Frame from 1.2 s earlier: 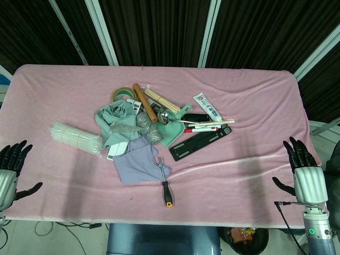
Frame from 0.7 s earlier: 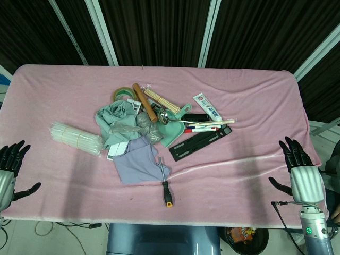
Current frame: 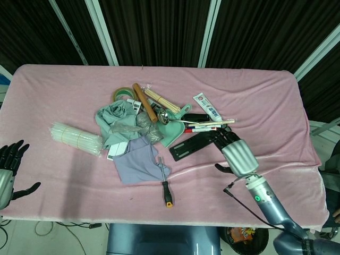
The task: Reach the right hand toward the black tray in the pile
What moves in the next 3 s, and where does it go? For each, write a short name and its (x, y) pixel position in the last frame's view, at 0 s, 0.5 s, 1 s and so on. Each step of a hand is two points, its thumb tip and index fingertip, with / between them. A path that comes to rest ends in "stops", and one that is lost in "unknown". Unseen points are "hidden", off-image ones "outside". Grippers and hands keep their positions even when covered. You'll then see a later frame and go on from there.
black tray: (200, 142) (200, 142) (200, 142) (200, 142) (201, 145) (198, 146) (193, 148)
right hand: (215, 165)/(207, 138) (193, 160)/(178, 135) (195, 157)/(180, 135) (194, 157)/(179, 137) (193, 157)/(180, 138) (188, 159)/(178, 140) (183, 164)/(174, 143)

